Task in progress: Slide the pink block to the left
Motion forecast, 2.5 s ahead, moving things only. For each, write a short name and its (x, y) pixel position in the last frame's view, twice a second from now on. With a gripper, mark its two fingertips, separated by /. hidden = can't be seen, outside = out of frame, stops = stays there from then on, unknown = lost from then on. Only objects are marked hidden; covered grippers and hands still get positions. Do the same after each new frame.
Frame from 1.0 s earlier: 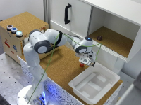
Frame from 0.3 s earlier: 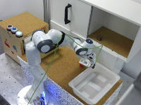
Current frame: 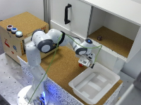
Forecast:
pinkish-red block: (81, 65) (77, 63) (72, 60) (69, 59) stops
gripper: (84, 62)/(84, 62) (81, 61)/(81, 61) (76, 59)/(76, 59) (73, 58)/(73, 58) (70, 55)/(70, 55) (71, 55)/(64, 53)

